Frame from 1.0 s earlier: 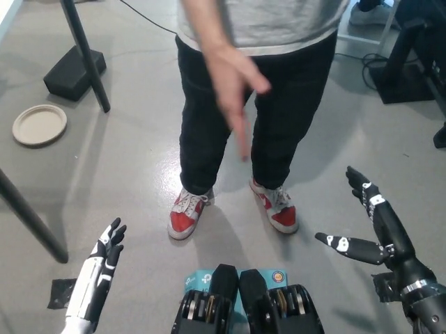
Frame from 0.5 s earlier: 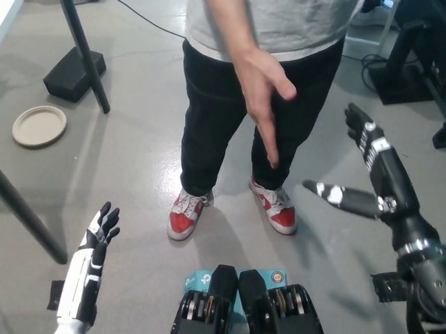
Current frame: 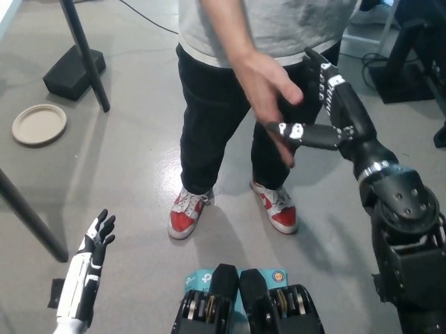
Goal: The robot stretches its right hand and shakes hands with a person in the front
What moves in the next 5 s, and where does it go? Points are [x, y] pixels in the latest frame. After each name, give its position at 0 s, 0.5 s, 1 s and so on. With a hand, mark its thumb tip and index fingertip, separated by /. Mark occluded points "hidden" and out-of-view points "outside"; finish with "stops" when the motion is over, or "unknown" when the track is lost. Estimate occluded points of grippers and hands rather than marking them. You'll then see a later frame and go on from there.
left robot hand: [102, 245]/[105, 209] [100, 238]/[103, 202] [100, 235]/[102, 198] [100, 229]/[102, 192] [100, 228]/[102, 191] [100, 221]/[103, 185] [105, 215]/[107, 179] [108, 208]/[109, 172] [109, 208]/[109, 172] [114, 205]/[114, 168] [116, 205]/[115, 169]
right robot hand: [266, 126]/[307, 49] [244, 113]/[276, 48] [229, 103]/[255, 49] [238, 75]/[247, 37] [249, 54]/[268, 2] [266, 38]/[296, 0] [248, 78]/[262, 25] [229, 81]/[248, 27] [236, 42]/[282, 0] [238, 52]/[287, 0] [234, 108]/[261, 58]
human hand: [300, 100]/[291, 166] [337, 85]/[309, 134] [320, 87]/[287, 130] [309, 81]/[281, 122] [344, 72]/[311, 108] [382, 65]/[340, 97] [331, 78]/[301, 124] [317, 70]/[290, 114] [365, 39]/[332, 78] [358, 27]/[330, 73] [319, 75]/[296, 123]

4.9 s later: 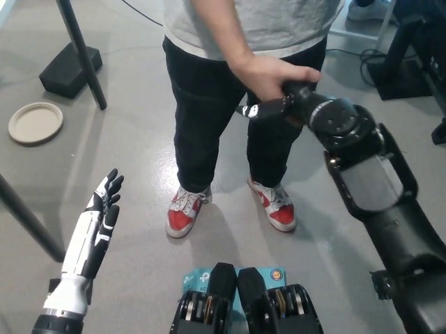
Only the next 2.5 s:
left robot hand: [116, 205]/[115, 169] [117, 202]/[116, 167] [117, 203]/[116, 168] [118, 206]/[117, 171] [118, 218]/[117, 185] [118, 226]/[116, 194]
right robot hand: [236, 109]/[262, 58] [229, 106]/[256, 54] [272, 145]/[289, 67] [330, 185]/[352, 124] [322, 231]/[349, 178] [319, 240]/[347, 190]
human hand: [321, 77]/[297, 125] [311, 69]/[293, 115] [298, 59]/[309, 127] [211, 71]/[219, 116] [147, 60]/[146, 91] outside

